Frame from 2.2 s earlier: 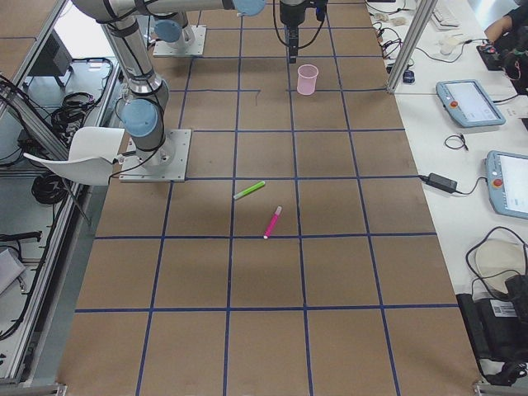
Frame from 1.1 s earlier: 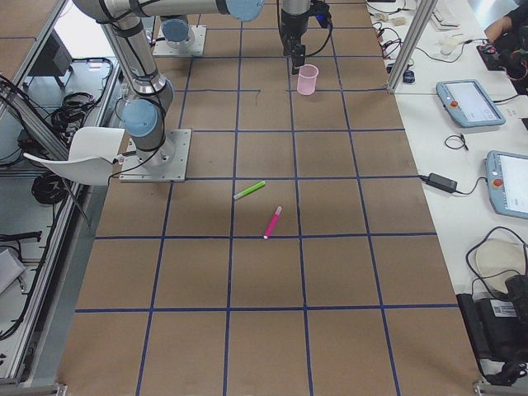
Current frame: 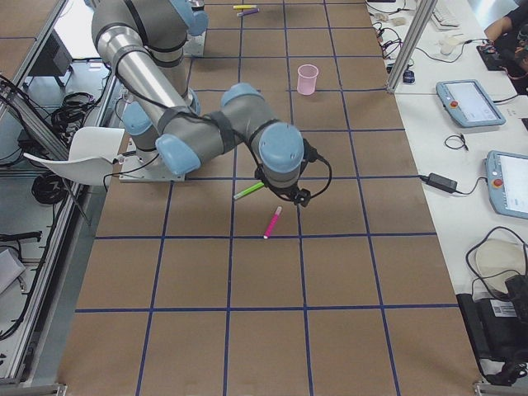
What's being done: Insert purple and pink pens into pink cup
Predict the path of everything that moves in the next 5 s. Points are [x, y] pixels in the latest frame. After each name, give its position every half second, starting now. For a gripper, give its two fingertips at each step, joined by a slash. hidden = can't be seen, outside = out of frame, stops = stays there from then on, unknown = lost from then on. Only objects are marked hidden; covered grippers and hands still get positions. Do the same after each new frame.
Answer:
pink pen: [272, 222] hidden hidden hidden [272, 222] [272, 222] [272, 222] [272, 219] [272, 216] [285, 171] [295, 130]
robot's left gripper: outside [255, 1]/[264, 7] [255, 4]/[264, 9] [254, 5]/[262, 10] [253, 6]/[259, 10] [253, 7]/[258, 11] [253, 8]/[257, 11] [254, 9]/[256, 11] [255, 7]/[256, 8] [256, 5]/[258, 6] outside
robot's right gripper: [270, 185]/[296, 201] [272, 221]/[299, 230] [267, 228]/[292, 234] [261, 225]/[285, 229] [259, 225]/[282, 228] [259, 226]/[280, 229] [266, 226]/[274, 227] [267, 226]/[272, 227] [271, 222]/[276, 223] [285, 186]/[290, 188] [290, 121]/[294, 125]

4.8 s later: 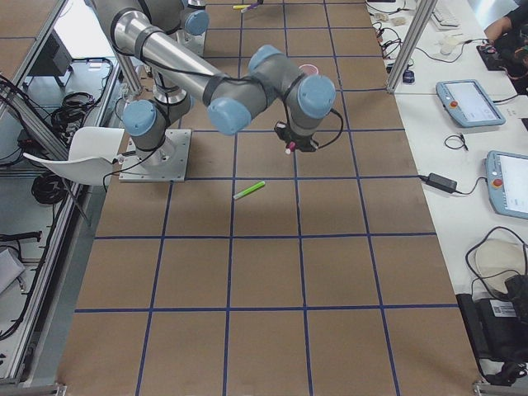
pink pen: [294, 142] [298, 106] [302, 71] [303, 65] [304, 66] [306, 75] stops
robot's left gripper: [258, 1]/[259, 2] outside outside outside outside outside outside outside [310, 6]/[311, 8] [317, 23]/[318, 25] [319, 35]/[320, 36]
robot's right gripper: [289, 145]/[294, 147] [291, 87]/[294, 90] [296, 61]/[298, 64] [296, 56]/[299, 58] [296, 59]/[299, 61] [297, 61]/[301, 63] [299, 54]/[313, 63] [302, 49]/[314, 61] [298, 42]/[305, 58] [293, 44]/[295, 60] [293, 46]/[295, 62]

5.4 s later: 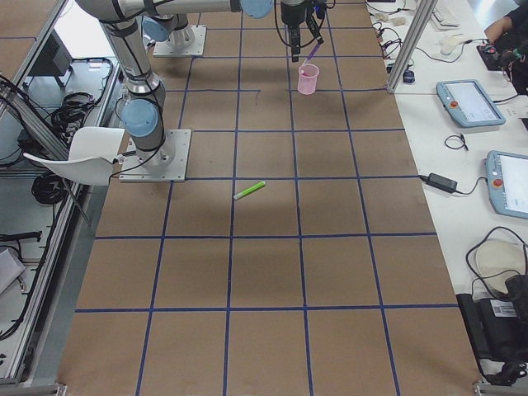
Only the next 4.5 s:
purple pen: [310, 56] [310, 59] [310, 63] [310, 68] [310, 73] stops
robot's left gripper: [320, 40]/[321, 42] [320, 45]/[321, 46] [319, 48]/[319, 50] [317, 53]/[318, 54] [317, 53]/[318, 57] [317, 43]/[320, 51] [303, 17]/[305, 29] outside outside outside

